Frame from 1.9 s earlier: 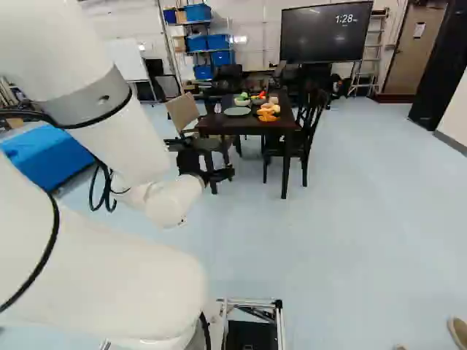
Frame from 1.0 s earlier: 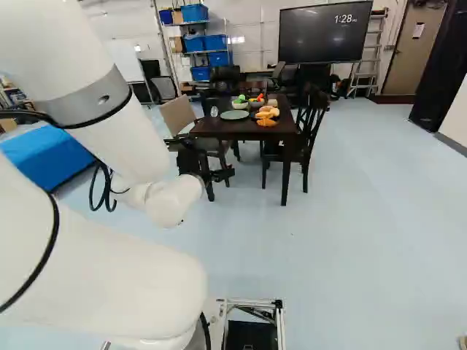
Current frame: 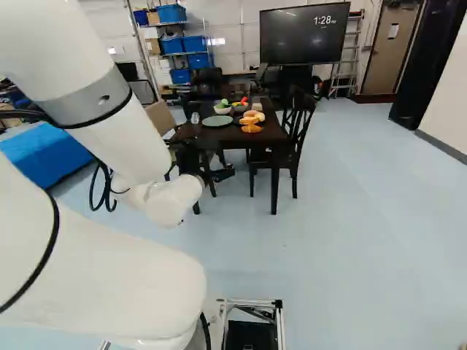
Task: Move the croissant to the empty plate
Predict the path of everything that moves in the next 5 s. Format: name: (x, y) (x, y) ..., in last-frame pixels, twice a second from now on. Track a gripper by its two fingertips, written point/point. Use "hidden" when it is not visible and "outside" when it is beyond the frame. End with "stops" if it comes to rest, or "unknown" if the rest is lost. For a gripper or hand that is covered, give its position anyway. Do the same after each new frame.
golden croissant: (252, 128) (239, 132) (237, 136) (235, 140) (233, 145) (231, 150) (228, 154) stops
black gripper with orange fingertips: (198, 174)/(233, 171) (198, 174)/(233, 171) (198, 173)/(233, 171) (198, 173)/(233, 171) (198, 173)/(233, 171) (198, 173)/(233, 171) (198, 173)/(233, 171) (198, 172)/(233, 170) (201, 160)/(236, 157) (204, 147)/(239, 145) (205, 141)/(239, 139)

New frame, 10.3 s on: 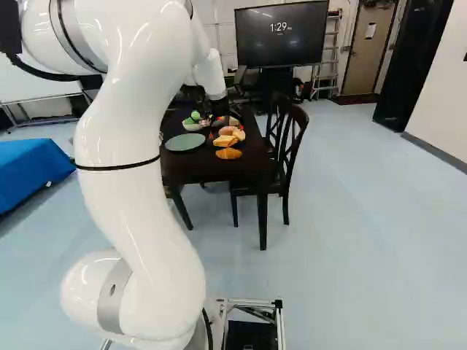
black gripper with orange fingertips: (211, 136)/(241, 128) (211, 138)/(241, 128) (213, 140)/(240, 126) (214, 142)/(237, 125) (215, 143)/(234, 124) (216, 144)/(231, 124) (216, 144)/(231, 124) (216, 143)/(231, 123) (217, 145)/(231, 125) (220, 149)/(231, 130) (220, 154)/(228, 134)

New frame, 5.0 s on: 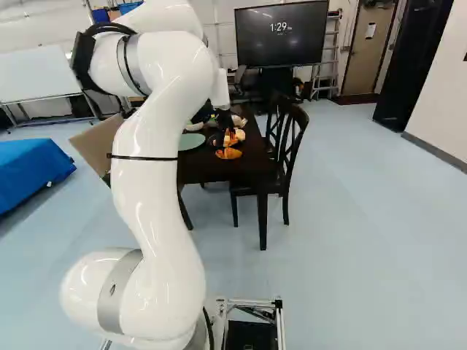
black gripper with orange fingertips: (220, 154)/(228, 134) (220, 155)/(228, 134) (220, 157)/(228, 136) (223, 160)/(228, 141) (223, 160)/(228, 141) (222, 158)/(228, 139) (224, 158)/(229, 146) (224, 157)/(230, 150) (225, 156)/(230, 151) (224, 153)/(230, 147) (224, 147)/(229, 140)

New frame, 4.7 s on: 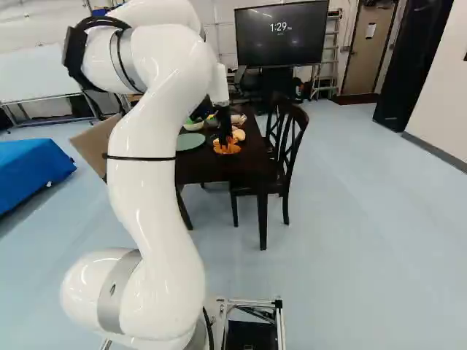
golden croissant: (227, 149) (226, 142) (221, 135) (215, 127) (207, 124) (203, 123) stops
black gripper with orange fingertips: (224, 151)/(230, 144) (223, 144)/(229, 138) (218, 137)/(224, 131) (212, 129)/(218, 122) (203, 126)/(209, 119) (200, 126)/(206, 119) stops

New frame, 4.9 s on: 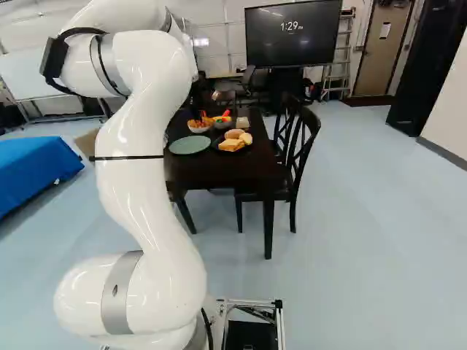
golden croissant: (201, 123) (201, 123) (201, 123) (201, 123) (201, 123) (201, 123) (201, 123) (200, 124) (198, 125) (197, 127) (198, 132)

